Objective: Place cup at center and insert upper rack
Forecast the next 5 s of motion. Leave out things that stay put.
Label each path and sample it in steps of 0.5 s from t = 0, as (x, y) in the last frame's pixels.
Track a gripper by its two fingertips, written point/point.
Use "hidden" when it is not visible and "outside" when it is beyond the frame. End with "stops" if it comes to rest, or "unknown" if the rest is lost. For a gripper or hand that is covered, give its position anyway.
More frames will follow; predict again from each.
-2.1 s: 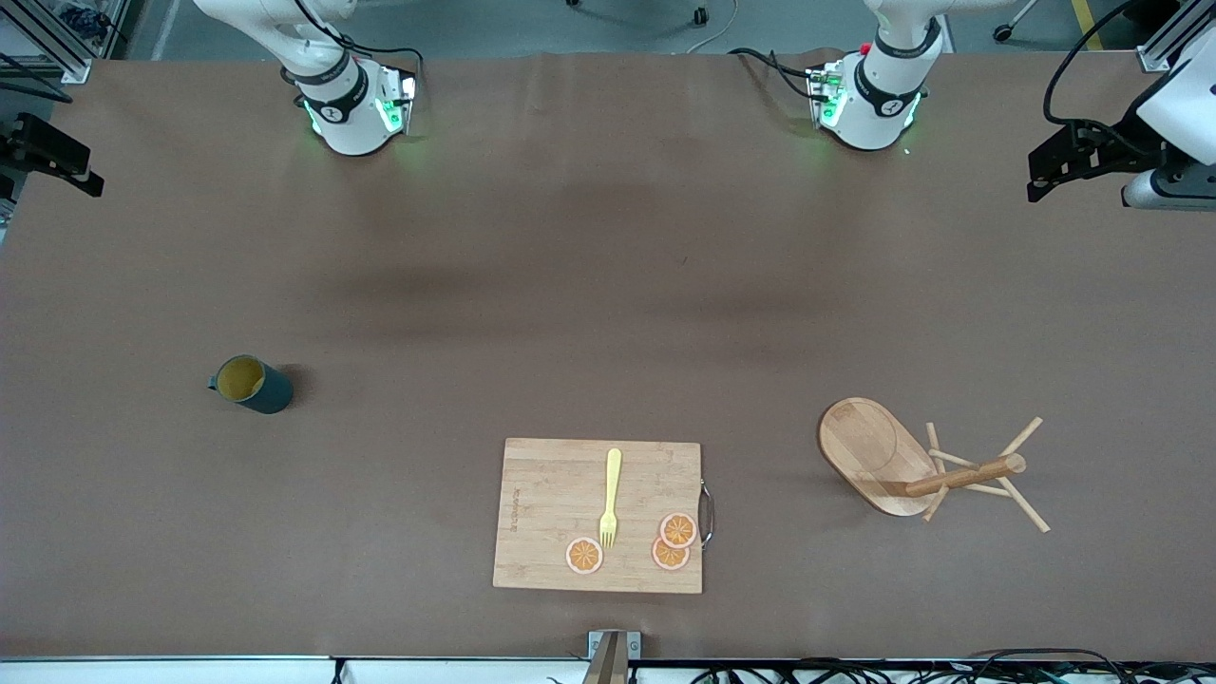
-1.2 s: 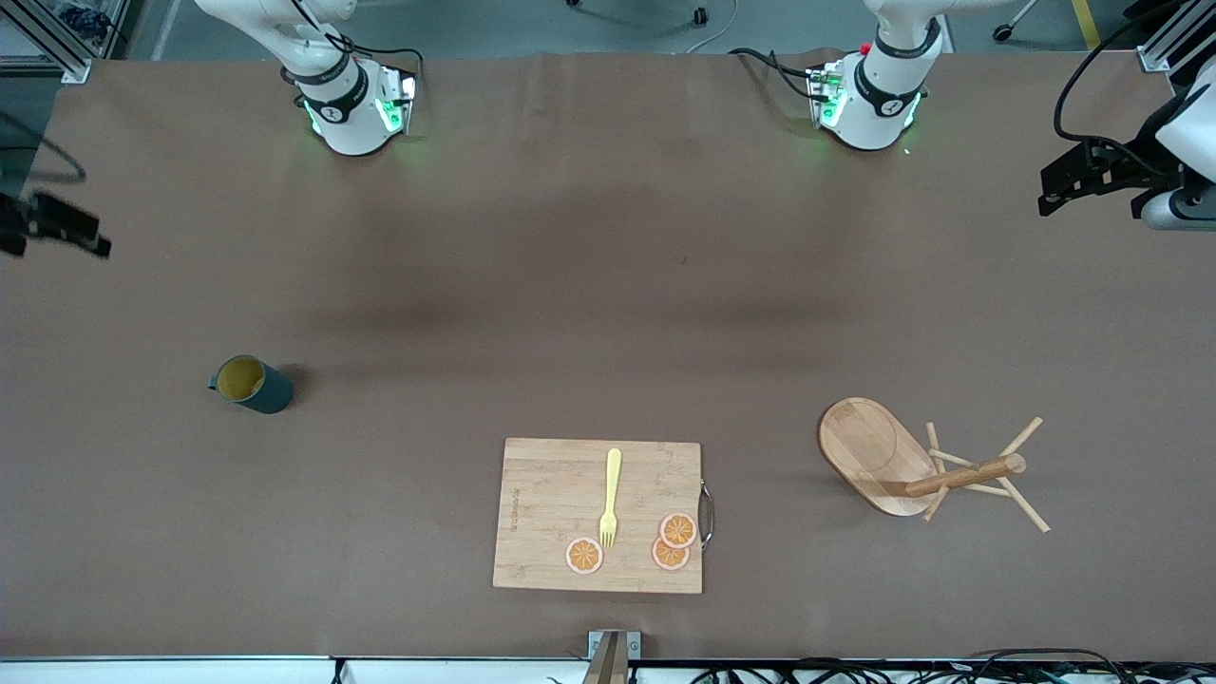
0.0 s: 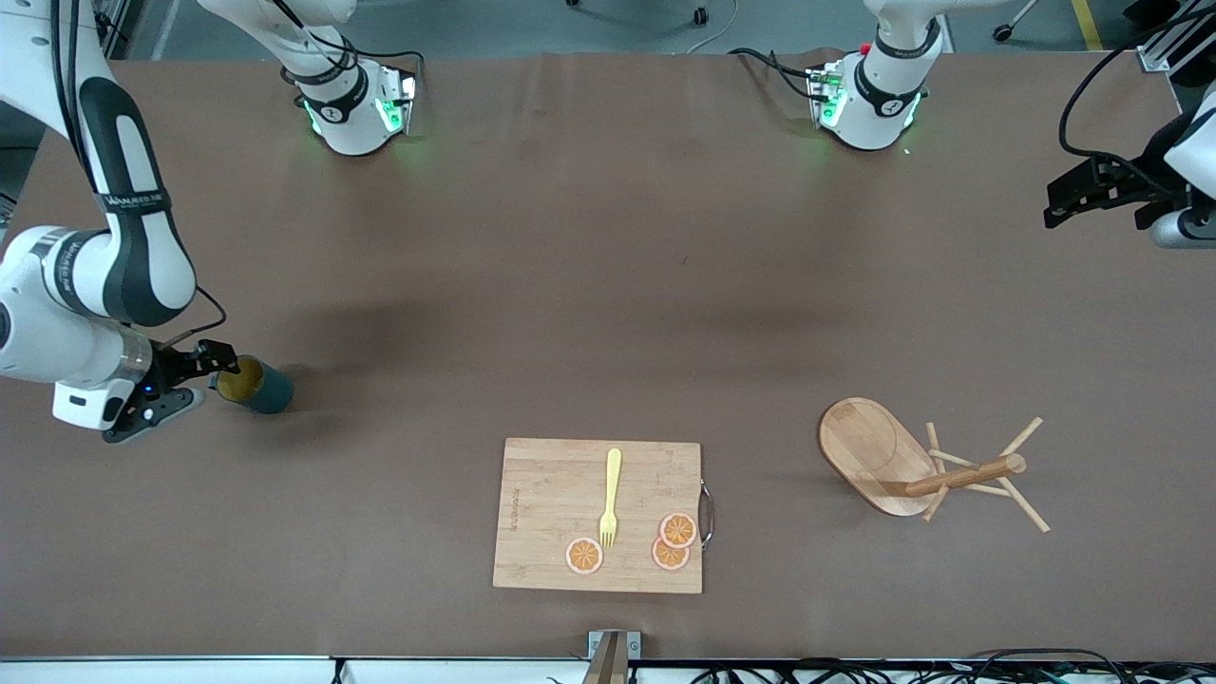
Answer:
dark teal cup: (253, 384) (256, 385) (270, 385) (288, 384) (395, 366) (527, 344) (591, 320) (616, 307) stops
robot's left gripper: (1049, 222)/(1134, 222) (1047, 226)/(1131, 227) (1044, 226)/(1128, 227) (1038, 225)/(1122, 227) (1043, 224)/(1128, 226) (1059, 225)/(1143, 225) (1060, 227)/(1145, 226) (1057, 230)/(1142, 230) (1029, 236)/(1107, 233) (993, 235)/(1070, 230) (942, 236)/(1017, 225)
robot's right gripper: (182, 396)/(232, 368) (200, 413)/(245, 381) (224, 407)/(241, 395) (253, 394)/(255, 393) (362, 376)/(364, 376) (499, 345)/(502, 345) (569, 322)/(571, 321) (593, 312)/(596, 311) (594, 309)/(602, 307) (580, 315)/(626, 305) (515, 336)/(572, 331)

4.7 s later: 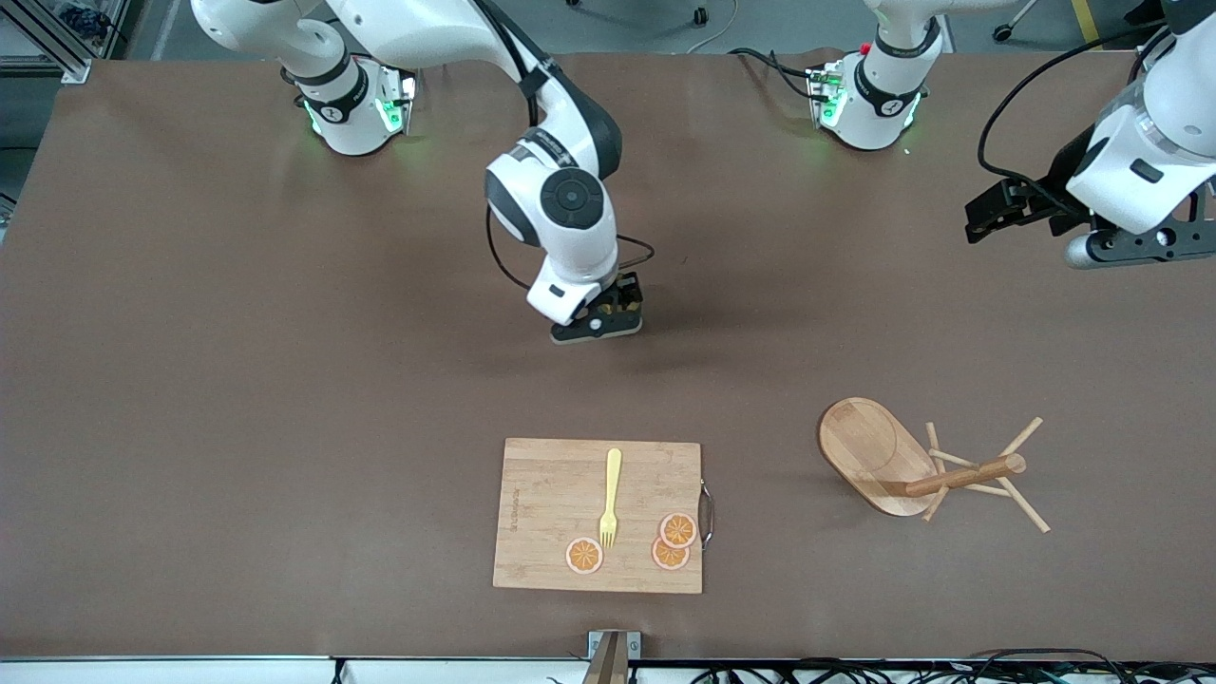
robot's left gripper: (972, 236)/(1050, 229) (903, 237)/(977, 223) (791, 261)/(859, 241) (668, 271)/(729, 246) (562, 279)/(610, 251) (565, 284)/(602, 253) (571, 297)/(604, 273) (571, 302)/(601, 282) (582, 309)/(607, 291) (592, 306)/(601, 299) (588, 308)/(596, 302)
robot's right gripper: (569, 317)/(621, 308) (412, 361)/(473, 359) (182, 363)/(246, 367) (59, 332)/(131, 334) (12, 326)/(88, 329) (19, 303)/(94, 307) (27, 282)/(102, 289) (20, 260)/(102, 265) (9, 219)/(91, 223) outside/(80, 194) (3, 193)/(85, 197)

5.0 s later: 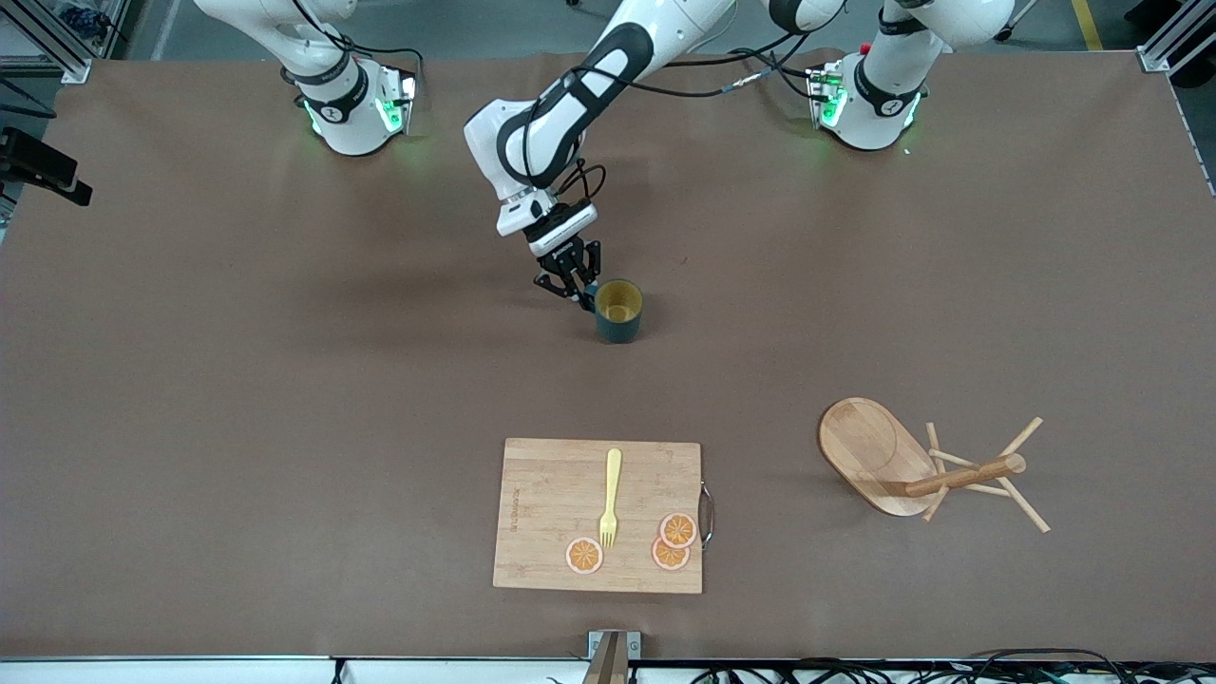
dark teal cup: (616, 312) (630, 314) (677, 336) (723, 358) (785, 379) (846, 401) (879, 422) (901, 438) (935, 446) stops
robot's left gripper: (588, 308)/(596, 302) (592, 314)/(600, 306) (630, 327)/(637, 317) (690, 353)/(695, 341) (789, 387)/(791, 372) (852, 406)/(853, 392) (896, 430)/(895, 416) (920, 443)/(918, 430) (958, 449)/(955, 436) stops

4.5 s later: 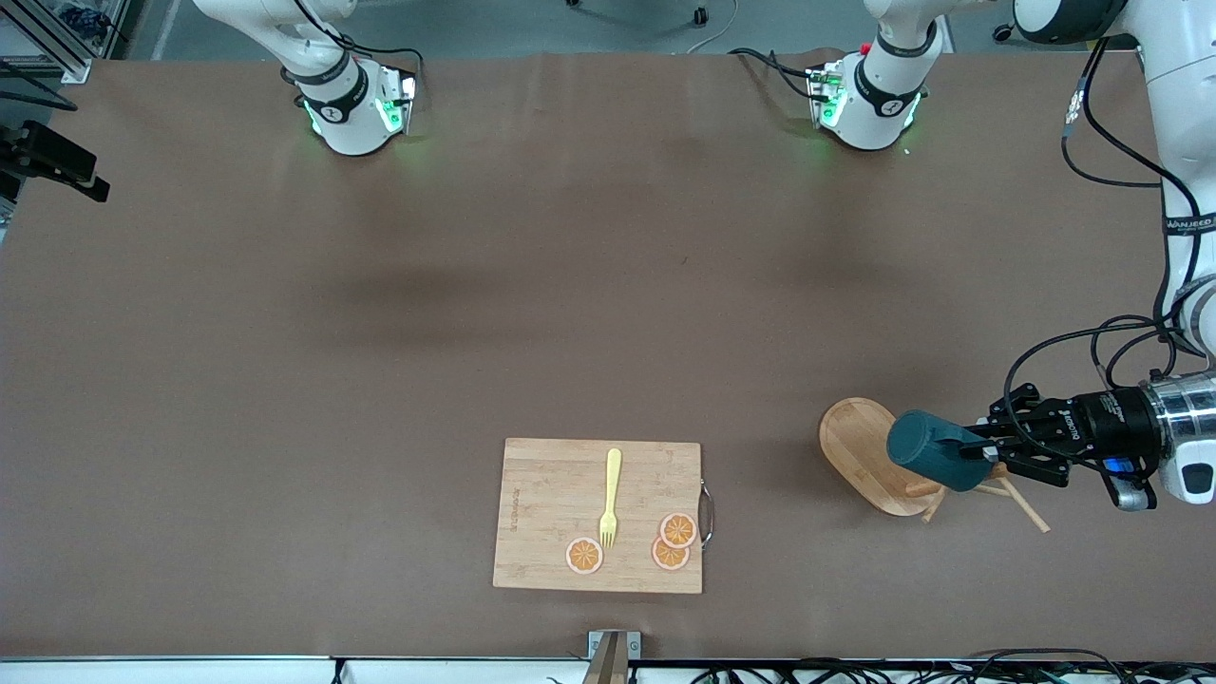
robot's left gripper: (962, 452)/(958, 439) (955, 453)/(952, 441) (953, 453)/(950, 442) (971, 466)/(961, 431) (973, 455)/(963, 403) (926, 389)/(963, 354) (971, 342)/(1044, 323) (996, 311)/(1078, 298) (1027, 250)/(1106, 244) (1007, 211)/(1083, 207) (1008, 203)/(1089, 198)

